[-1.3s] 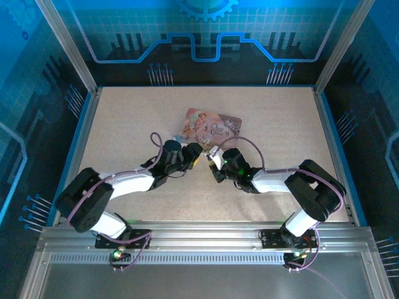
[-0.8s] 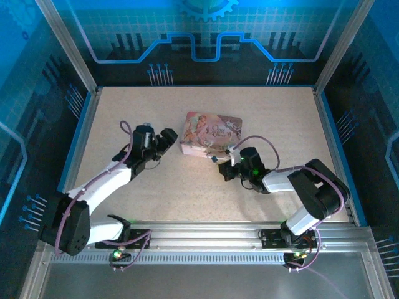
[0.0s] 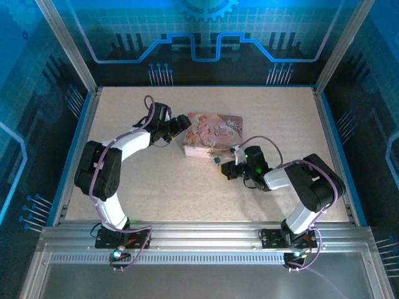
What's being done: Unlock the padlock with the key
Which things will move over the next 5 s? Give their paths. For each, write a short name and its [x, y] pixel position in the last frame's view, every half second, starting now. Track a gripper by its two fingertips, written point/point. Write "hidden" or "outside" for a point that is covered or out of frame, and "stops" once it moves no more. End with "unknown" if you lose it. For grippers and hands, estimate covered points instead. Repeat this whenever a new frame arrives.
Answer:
pink illustrated tin box: [213, 136] [214, 136] [213, 136] [210, 136] [209, 136] [209, 136] [209, 136] [209, 136] [209, 136] [208, 136] [204, 137]
small metal key: [219, 164] [216, 165] [208, 164] [213, 162] [214, 162] [214, 162] [213, 161] [212, 162] [212, 164] [215, 166] [217, 164]
robot's left gripper: [178, 133]/[189, 125] [181, 136]/[191, 129] [182, 141]/[191, 135] [179, 148]/[189, 141] [187, 139]/[197, 134] [200, 141]/[209, 137] [201, 142]/[211, 138] [202, 141]/[211, 138] [202, 141]/[211, 138] [202, 141]/[211, 138] [203, 144]/[212, 141]
robot's right gripper: [220, 167]/[220, 167] [222, 167]/[225, 166] [227, 156]/[233, 155] [229, 146]/[236, 145] [223, 156]/[230, 153] [217, 154]/[222, 152] [215, 155]/[219, 153] [215, 155]/[218, 154] [216, 156]/[218, 156] [217, 156]/[217, 156] [221, 154]/[221, 154]

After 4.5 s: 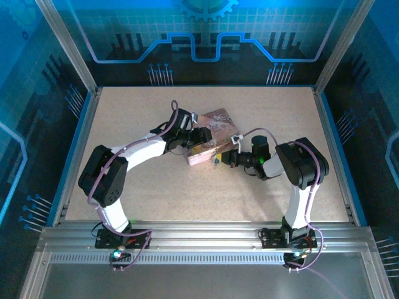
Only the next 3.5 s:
pink illustrated tin box: [208, 136] [204, 137] [201, 138] [198, 139] [194, 140] stops
small blue padlock: [216, 160] [219, 159] [224, 152] [228, 145] [234, 154] [234, 179] [234, 183] [234, 183]
small metal key: [215, 166] [217, 164] [221, 158] [225, 151] [233, 160] [235, 185] [236, 189] [236, 189]
robot's left gripper: [202, 141]/[211, 138] [203, 144]/[212, 141] [206, 147]/[215, 144] [205, 147]/[215, 143] [196, 146]/[208, 140] [178, 137]/[193, 131] [147, 139]/[165, 131] [127, 149]/[149, 145]
robot's right gripper: [217, 156]/[217, 156] [221, 154]/[221, 154] [223, 151]/[223, 151] [225, 141]/[225, 142] [236, 149]/[236, 149] [236, 177]/[237, 177] [243, 159]/[257, 158] [266, 151]/[287, 152]

